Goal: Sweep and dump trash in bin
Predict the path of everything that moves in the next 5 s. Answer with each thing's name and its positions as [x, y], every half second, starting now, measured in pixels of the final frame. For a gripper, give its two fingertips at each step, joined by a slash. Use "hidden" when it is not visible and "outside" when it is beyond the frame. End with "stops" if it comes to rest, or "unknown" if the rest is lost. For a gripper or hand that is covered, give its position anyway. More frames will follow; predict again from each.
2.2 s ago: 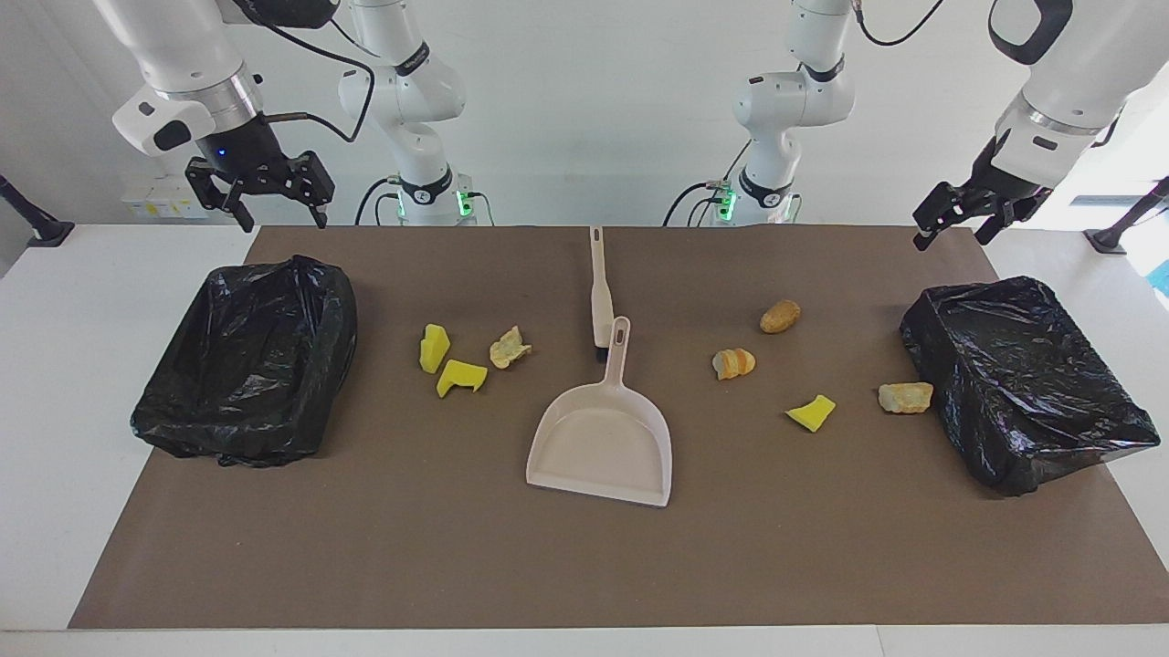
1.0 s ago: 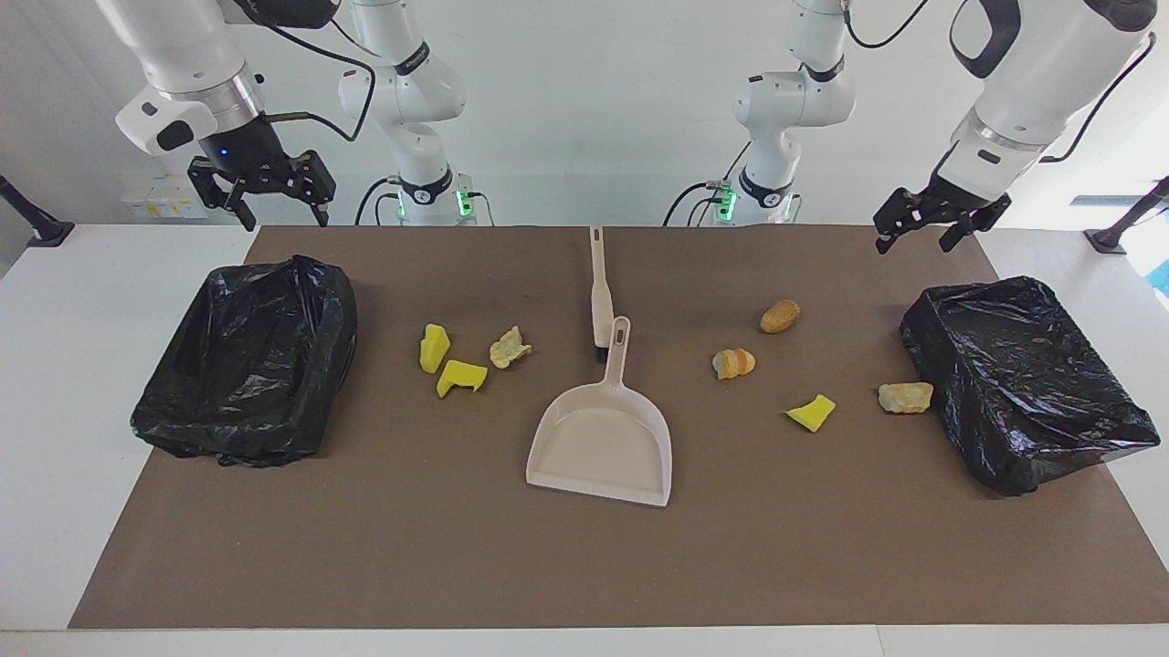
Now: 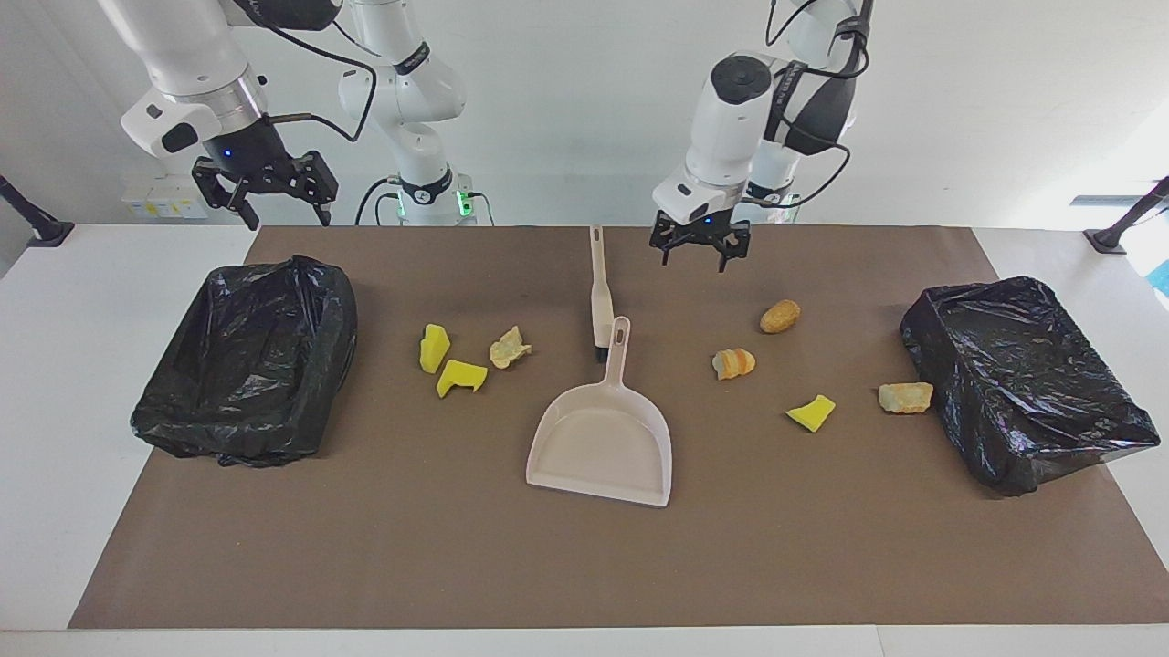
beige hand brush: [601, 297] [601, 297] [601, 297] [601, 298] [612, 293] [654, 287] [731, 310] [862, 349] [913, 370] [873, 363] [886, 361]
oblong bread chunk: [904, 396] [904, 396] [904, 396] [904, 396] [904, 396] [904, 396] [904, 396] [904, 396] [895, 391] [860, 379] [842, 373]
robot's left gripper: [663, 264]/[715, 270] [591, 270]/[637, 275] [582, 267]/[626, 272] [589, 269]/[617, 273] [603, 267]/[615, 268] [654, 255]/[667, 254] [777, 289]/[791, 289] [892, 315]/[907, 313] [903, 342]/[918, 341] [859, 324]/[872, 327] [880, 327]/[894, 330]
robot's right gripper: [257, 226]/[324, 222] [259, 226]/[325, 223] [264, 226]/[330, 222] [278, 230]/[343, 226] [345, 250]/[408, 248] [451, 313]/[510, 316] [518, 348]/[574, 351] [582, 341]/[634, 342] [588, 352]/[639, 352] [594, 352]/[632, 353] [605, 355]/[622, 355]

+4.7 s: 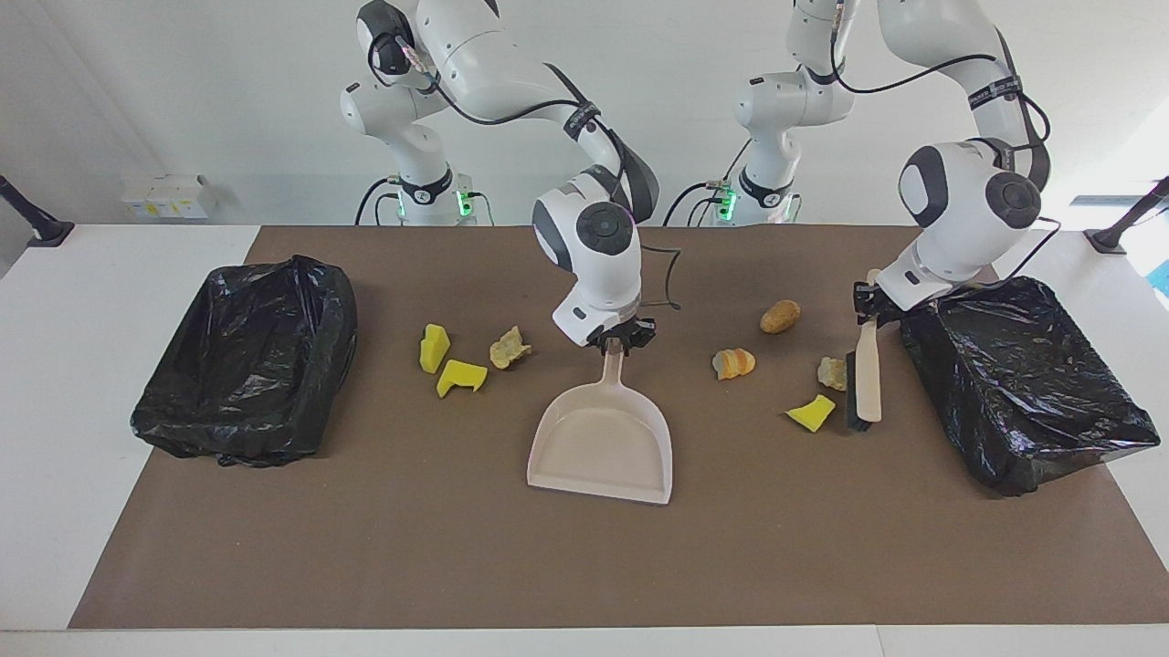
beige hand brush: [866, 358] [895, 363] [900, 355] [854, 352] [822, 348] [815, 345] [785, 341] [772, 343] [808, 378] [815, 414] [797, 392]
beige dustpan: [603, 433] [596, 435] [606, 417] [608, 394] [592, 370] [583, 356] [593, 347] [605, 341] [607, 344] stops
orange striped croissant piece: [732, 363] [732, 363] [732, 363] [732, 363] [732, 363] [732, 363] [720, 357] [707, 350] stops
oblong bread chunk: [842, 374] [842, 373] [842, 372] [809, 375] [785, 377] [780, 378] [751, 373] [719, 369] stops
yellow sponge wedge: [811, 412] [811, 412] [811, 412] [807, 412] [800, 412] [796, 412] [776, 415] [760, 425] [771, 436] [768, 434] [758, 425]
robot's left gripper: [861, 322]/[874, 325] [886, 329]/[900, 332] [890, 322]/[903, 321] [832, 320]/[845, 321] [796, 313]/[809, 312] [800, 313]/[812, 313] [757, 308]/[770, 310] [782, 313]/[796, 316] [811, 355]/[825, 358] [814, 375]/[828, 379] [791, 324]/[805, 327]
robot's right gripper: [602, 352]/[628, 353] [603, 356]/[620, 356] [564, 327]/[583, 322] [546, 334]/[560, 322] [497, 357]/[501, 340] [516, 334]/[516, 318] [529, 333]/[530, 318] [530, 334]/[531, 318] [536, 343]/[537, 328] stops

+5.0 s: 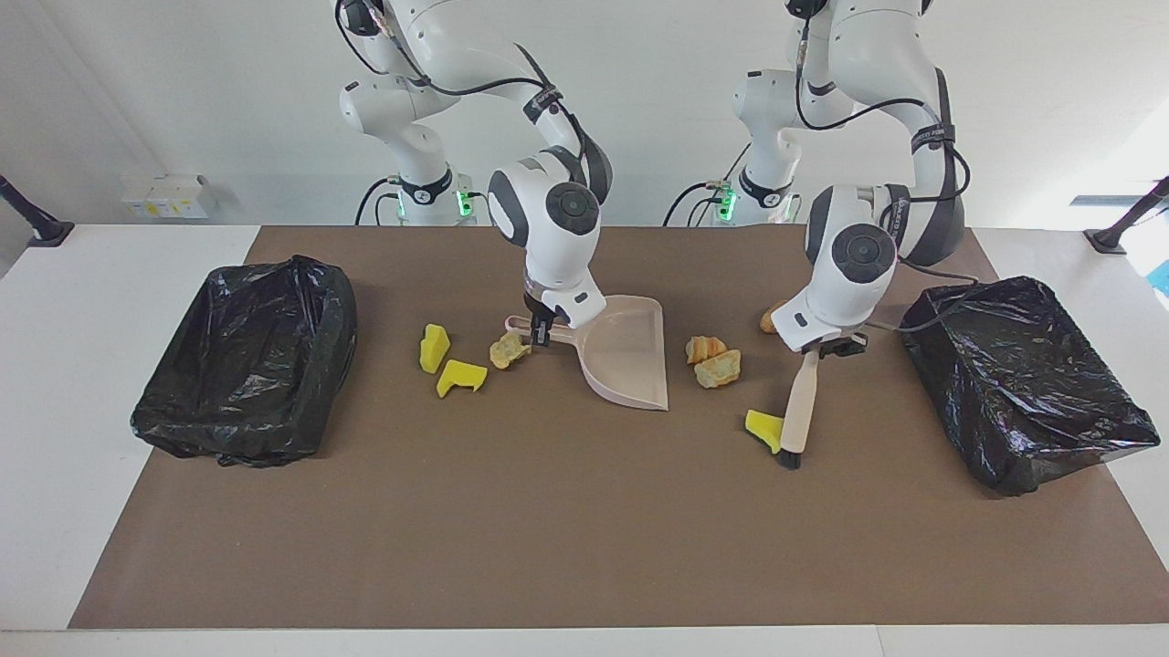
beige hand brush: [802, 396] [739, 350] [682, 333] [659, 322] [656, 318] [800, 298] [805, 290] [764, 294] [726, 300] [656, 312] [680, 295]
brown potato: [780, 316] [780, 316] [780, 316] [780, 316] [780, 316] [780, 316] [778, 316] [744, 325] [710, 331] [627, 347] [620, 350]
orange striped croissant piece: [707, 350] [698, 337] [668, 317] [660, 318] [659, 319] [661, 313] [661, 310] [659, 310] [658, 310] [632, 308] [620, 309]
oblong bread chunk: [718, 369] [695, 352] [648, 339] [625, 336] [621, 336] [618, 330] [617, 325] [616, 323] [611, 321] [597, 323] [591, 325]
yellow sponge wedge: [763, 429] [704, 385] [648, 367] [625, 362] [621, 361] [632, 354] [632, 350] [630, 349] [625, 347] [599, 354] [593, 356]
robot's left gripper: [795, 327]/[808, 331] [743, 303]/[756, 305] [682, 296]/[695, 299] [655, 278]/[667, 281] [746, 268]/[759, 270] [814, 264]/[827, 262] [784, 256]/[796, 254] [742, 262]/[753, 260] [689, 275]/[700, 273] [640, 282]/[651, 283] [641, 268]/[652, 270]

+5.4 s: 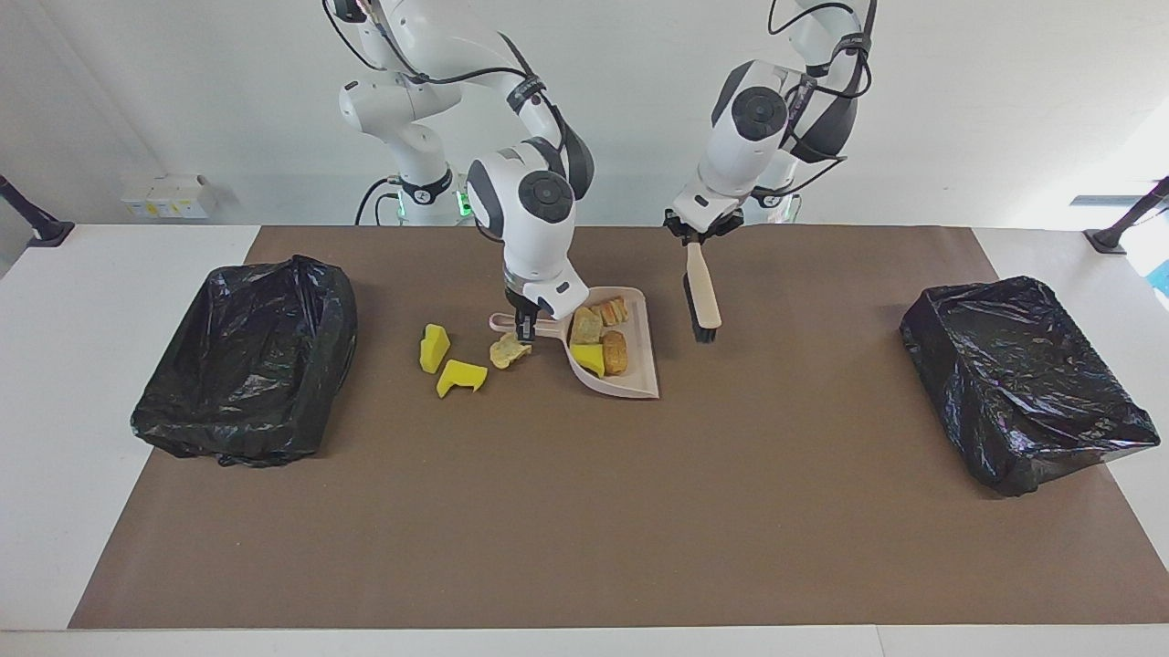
beige hand brush: [700, 281] [685, 276] [651, 267] [631, 263] stops
beige dustpan: [599, 339] [541, 342] [408, 340] [284, 329] [173, 315] [161, 312] [152, 312] [150, 306] [162, 288] [203, 278] [386, 327]
brown potato: [614, 352] [552, 354] [413, 353] [293, 344] [207, 334] [247, 353] [241, 373] stops
orange striped croissant piece: [610, 310] [562, 313] [449, 311] [335, 304] [238, 297] [259, 315] [276, 327] stops
oblong bread chunk: [586, 327] [529, 324] [399, 317] [281, 306] [186, 295] [215, 304] [234, 310] [241, 312] [236, 324] [230, 336] [227, 338]
yellow sponge wedge: [588, 358] [523, 357] [379, 352] [253, 339] [148, 324] [157, 328] [175, 333] [203, 334] [207, 356] [206, 378] [206, 378]
robot's left gripper: [683, 244]/[695, 244] [679, 247]/[691, 246] [624, 234]/[635, 234] [614, 236]/[634, 236] [639, 267]/[682, 262] [746, 297]/[792, 302] [797, 282]/[849, 285] [845, 275]/[900, 276] [882, 250]/[937, 250] [892, 239]/[950, 237] [890, 236]/[950, 235]
robot's right gripper: [523, 339]/[524, 324] [456, 327]/[461, 311] [264, 303]/[277, 287] [107, 272]/[123, 258] [54, 263]/[69, 248] [35, 266]/[48, 249] [26, 270]/[36, 252] [40, 264]/[47, 244] [39, 246]/[45, 225] [131, 195]/[147, 180] [334, 234]/[355, 228]

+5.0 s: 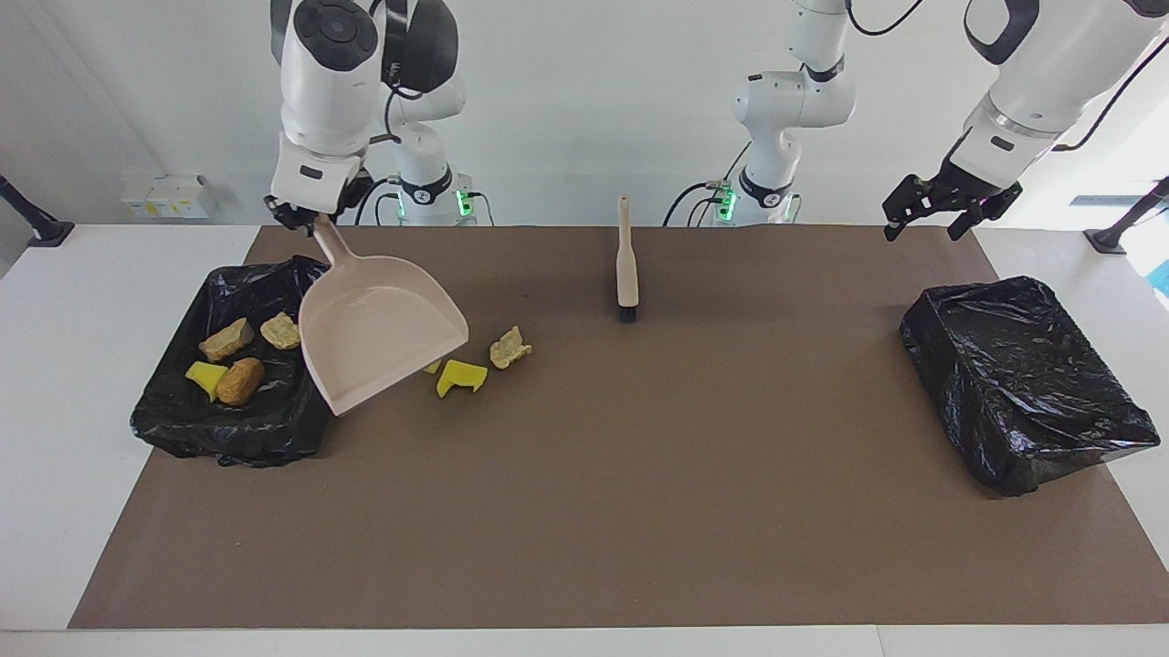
beige hand brush: [626, 265] [626, 265] [626, 265] hidden hidden hidden [626, 265] [626, 265] [626, 265] [624, 264] [602, 266]
beige dustpan: [374, 323] [513, 371] [598, 405] [630, 421] [643, 420] stops
robot's right gripper: [318, 232]/[339, 225] [494, 279]/[514, 277] [589, 317]/[607, 317] [621, 340]/[638, 339] [630, 343]/[647, 342] [605, 323]/[654, 320] [593, 244]/[641, 239] [594, 215]/[638, 213] [602, 227]/[639, 228] [618, 231]/[629, 231] [601, 217]/[614, 218]

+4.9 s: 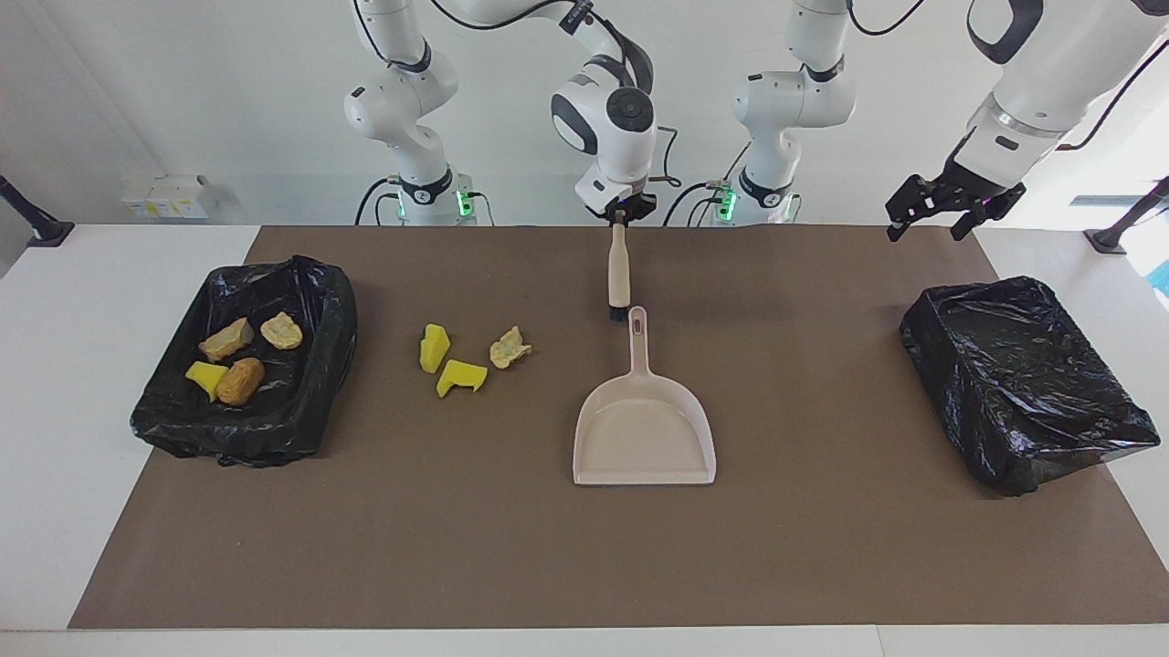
beige hand brush: [619, 263] [548, 276] [477, 288] [435, 300] [386, 341] [403, 348] [431, 344] [437, 343] [419, 348] stops
yellow sponge chunk: [433, 347] [433, 347] [433, 347] [433, 347] [433, 347] [433, 347] [454, 342] [473, 338] stops
notched yellow sponge piece: [460, 376] [460, 376] [460, 376] [460, 376] [460, 376] [460, 376] [475, 374] [488, 376] stops
robot's left gripper: [895, 237]/[954, 235] [895, 237]/[954, 235] [895, 237]/[954, 235] [896, 237]/[955, 235] [896, 237]/[955, 235] [896, 237]/[955, 235] [837, 268]/[895, 270] [685, 307]/[736, 310] [613, 329]/[660, 331] [612, 329]/[641, 332] [620, 333]/[638, 335]
robot's right gripper: [612, 224]/[624, 224] [540, 203]/[554, 204] [476, 233]/[490, 233] [395, 270]/[410, 270] [377, 303]/[392, 303] [388, 304]/[402, 303] [432, 297]/[445, 296] [435, 297]/[448, 296] [403, 302]/[417, 301] [403, 302]/[417, 301] [417, 291]/[430, 291]

